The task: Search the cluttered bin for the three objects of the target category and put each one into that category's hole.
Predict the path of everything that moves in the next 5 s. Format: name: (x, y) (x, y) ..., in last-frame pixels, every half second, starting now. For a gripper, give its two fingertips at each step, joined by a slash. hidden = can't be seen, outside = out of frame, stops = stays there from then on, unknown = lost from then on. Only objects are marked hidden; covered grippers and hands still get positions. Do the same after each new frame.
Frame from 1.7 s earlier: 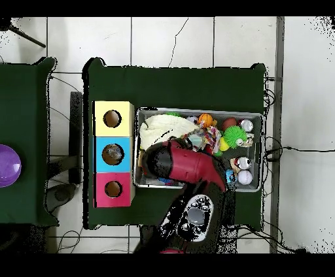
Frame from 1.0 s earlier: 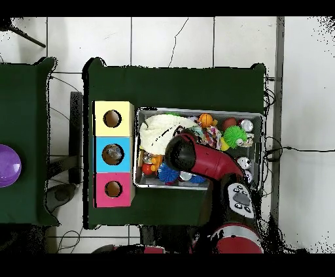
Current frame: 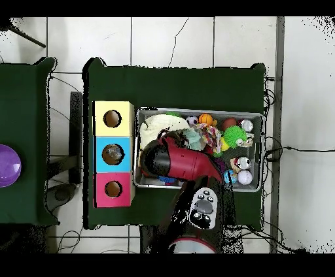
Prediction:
light blue cloth: (192, 145) (200, 147) (201, 148) (197, 152) (193, 155) stops
gripper: (176, 131)/(185, 135) (180, 134)/(190, 138) (190, 133)/(201, 138) (208, 130)/(218, 135) (224, 125)/(235, 129) (229, 124)/(239, 128) (232, 125)/(242, 129) (235, 125)/(245, 128) (232, 123)/(242, 126) (225, 124)/(234, 127) (227, 129)/(237, 132)

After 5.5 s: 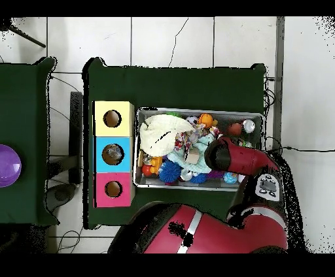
cream cloth: (165, 134) (165, 134) (165, 134) (165, 134) (165, 134) (165, 134) (165, 134) (164, 134) (161, 135) stops
gripper: (229, 134)/(238, 138) (226, 142)/(235, 146) (224, 144)/(233, 148) (219, 129)/(228, 133) (211, 115)/(220, 120) (200, 113)/(209, 118) (200, 119)/(208, 124) (197, 120)/(206, 125) (181, 137)/(190, 140) (179, 139)/(188, 143) (181, 133)/(190, 137)

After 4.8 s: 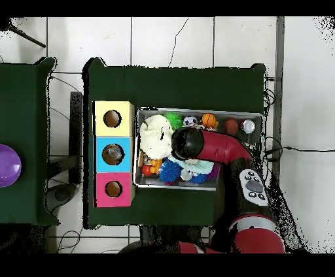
cream cloth: (158, 137) (159, 135) (159, 135) (161, 135) (166, 134) (173, 133) (180, 132) (183, 131) (182, 130) (179, 130) (175, 129)
floral cloth: (197, 138) (201, 137) (202, 137) (205, 138) (220, 137) (233, 141) (242, 145) (238, 143) (231, 141) stops
light blue cloth: (194, 158) (194, 159) (195, 159) hidden hidden hidden (200, 160) (201, 159) (200, 159) stops
toy basketball: (208, 120) (210, 120) (210, 120) (212, 121) (219, 121) (225, 122) (224, 122) (222, 122) stops
toy soccer ball: (190, 122) (194, 122) (194, 122) (196, 123) (202, 123) (205, 123) (205, 123) (204, 123) (203, 123) (201, 123) (200, 123)
gripper: (182, 137)/(191, 141) (181, 131)/(189, 135) (181, 132)/(190, 135) (184, 134)/(193, 136) (201, 135)/(210, 136) (216, 137)/(225, 139) (225, 139)/(234, 141) (226, 137)/(236, 140) (223, 136)/(231, 142) (217, 136)/(226, 140) (210, 133)/(219, 137)

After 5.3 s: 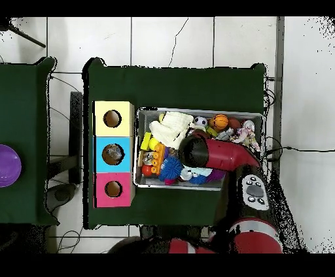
cream cloth: (173, 129) (172, 129) (172, 129) (172, 129) (170, 128) (167, 128) (164, 128) (166, 127) (168, 126) (166, 125) (160, 126)
gripper: (198, 130)/(207, 134) (189, 136)/(199, 139) (187, 137)/(196, 140) (189, 132)/(189, 132) (184, 134)/(184, 134) (181, 132)/(181, 132) (177, 142)/(177, 142) (177, 142)/(177, 142) (186, 116)/(186, 116) (184, 114)/(184, 114) (164, 117)/(164, 117)

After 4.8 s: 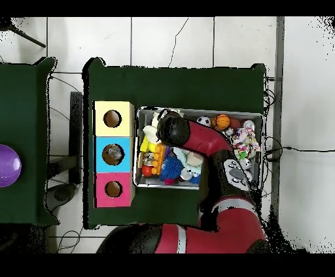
cream cloth: (162, 125) (156, 127) (156, 128) (160, 128) (163, 129) (166, 130) (166, 131) (167, 131) stops
gripper: (172, 115)/(172, 115) (151, 128)/(151, 128) (157, 138)/(157, 138) (169, 141)/(169, 141) (175, 140)/(183, 144) (184, 139)/(192, 144) (187, 130)/(196, 136) (192, 126)/(201, 133) (189, 137)/(198, 142) (191, 150)/(200, 155) (198, 156)/(206, 161)

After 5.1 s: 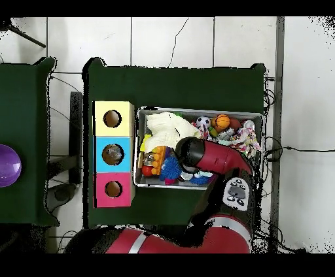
floral cloth: (230, 142) (230, 142) (233, 140) (238, 140) (241, 140) (241, 140) (237, 137) stops
gripper: (197, 156)/(206, 161) (200, 153)/(209, 158) (202, 150)/(211, 154) (208, 145)/(215, 149) (209, 143)/(215, 146) (208, 139)/(211, 141) (202, 130)/(202, 130) (196, 122)/(196, 122) (189, 123)/(189, 123) (180, 132)/(189, 136) (185, 134)/(194, 138)

